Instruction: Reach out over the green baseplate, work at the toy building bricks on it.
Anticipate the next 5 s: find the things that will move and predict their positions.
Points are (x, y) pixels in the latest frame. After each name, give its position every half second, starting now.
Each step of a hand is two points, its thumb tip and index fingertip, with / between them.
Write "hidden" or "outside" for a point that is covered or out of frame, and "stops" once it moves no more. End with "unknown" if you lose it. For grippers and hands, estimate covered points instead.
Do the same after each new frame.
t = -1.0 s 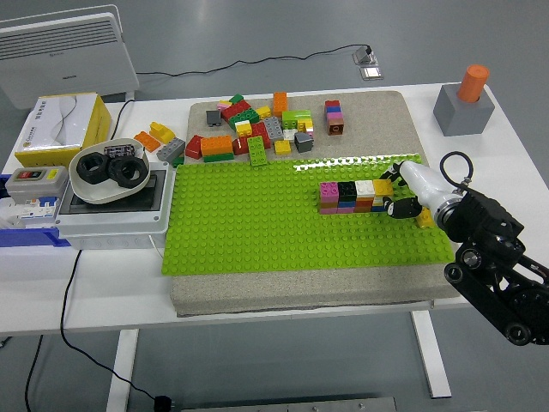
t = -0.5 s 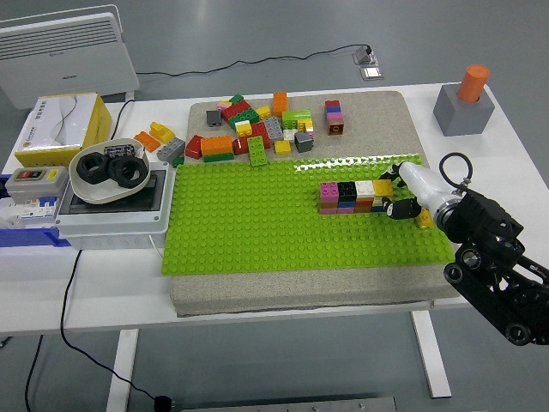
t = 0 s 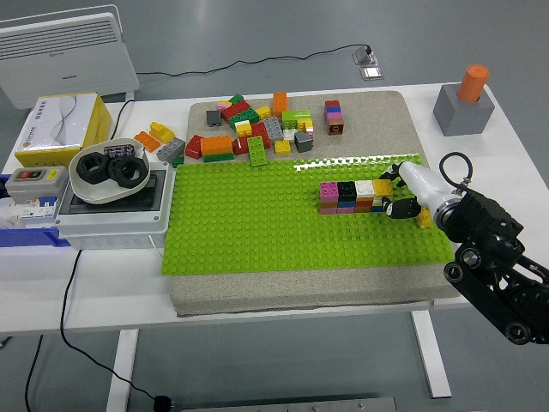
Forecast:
white and black robot hand: (383, 198)/(381, 178) (383, 199)/(380, 178) (382, 201)/(381, 179) (381, 201)/(379, 179) (381, 201)/(379, 178) (381, 209)/(378, 175) (385, 181)/(407, 130) (360, 177)/(392, 154) (357, 196)/(388, 172) (355, 204)/(385, 175) (354, 209)/(384, 180)

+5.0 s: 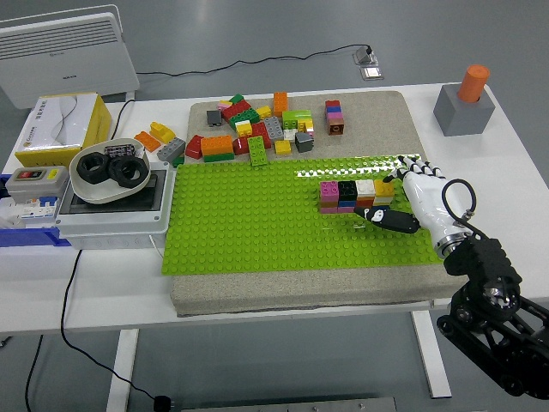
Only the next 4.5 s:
white and black robot hand: (354, 209)/(384, 180) (354, 215)/(383, 183) (354, 218)/(382, 185) (354, 220)/(381, 185) (354, 209)/(383, 175) (377, 173)/(408, 143) (428, 137)/(462, 110) (457, 116)/(490, 94) (455, 102)/(488, 80) (458, 84)/(492, 61)

